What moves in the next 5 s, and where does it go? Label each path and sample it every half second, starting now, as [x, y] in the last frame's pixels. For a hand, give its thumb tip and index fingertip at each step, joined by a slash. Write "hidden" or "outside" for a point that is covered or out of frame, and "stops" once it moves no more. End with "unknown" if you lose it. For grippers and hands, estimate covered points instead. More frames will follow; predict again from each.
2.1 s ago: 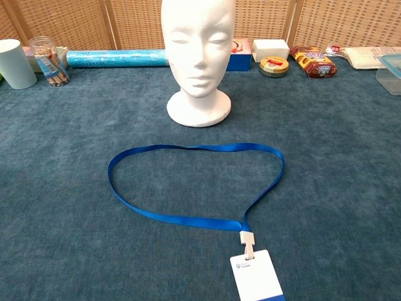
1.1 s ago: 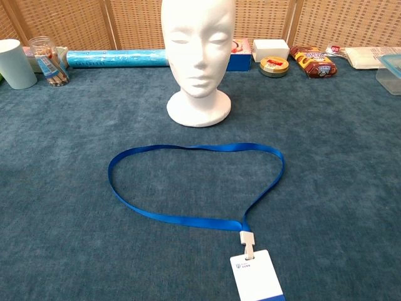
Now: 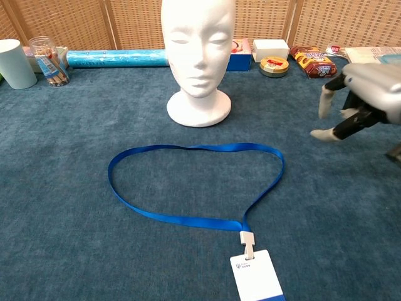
left robot hand: outside outside outside outside outside outside outside outside [38, 134]/[44, 110] [94, 141]/[94, 129] [121, 150]/[121, 140]
right robot hand: [312, 133]/[322, 117] [285, 145]/[296, 132] [278, 151]/[288, 138] [278, 155]/[286, 143] [276, 153]/[283, 141] [282, 154]/[283, 146] [281, 151]/[283, 146] [281, 153]/[284, 148] [276, 156]/[278, 151] [276, 156]/[279, 152] [279, 158]/[282, 154]

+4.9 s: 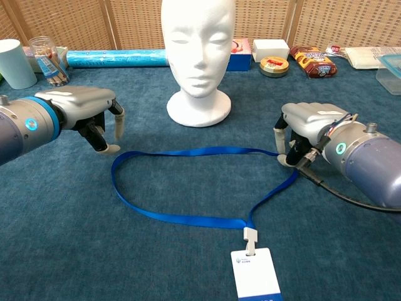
blue lanyard with ID badge: [211, 214] [212, 215] [212, 215] [212, 215] [210, 214] [203, 182] [193, 111] [185, 69] [180, 50] [194, 49] [197, 49]
left robot hand: [118, 148]/[118, 138] [133, 156]/[132, 146] [140, 159]/[138, 150] [140, 158]/[137, 154] [131, 148]/[129, 145] [123, 134]/[121, 131] outside outside outside outside outside
right robot hand: [279, 157]/[281, 154] [281, 159]/[284, 156] [285, 161]/[288, 157] [286, 162]/[288, 159] [276, 153]/[278, 150] [265, 145]/[268, 140] outside outside outside outside outside

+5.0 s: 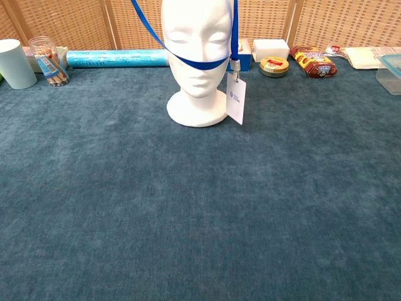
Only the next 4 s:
blue lanyard with ID badge: [197, 49] [203, 49] [202, 48] [201, 46] [209, 70] [222, 116] [218, 113] stops
left robot hand: outside outside outside outside outside [130, 3]/[136, 0] [90, 23]/[98, 6] [4, 56]/[9, 28] outside

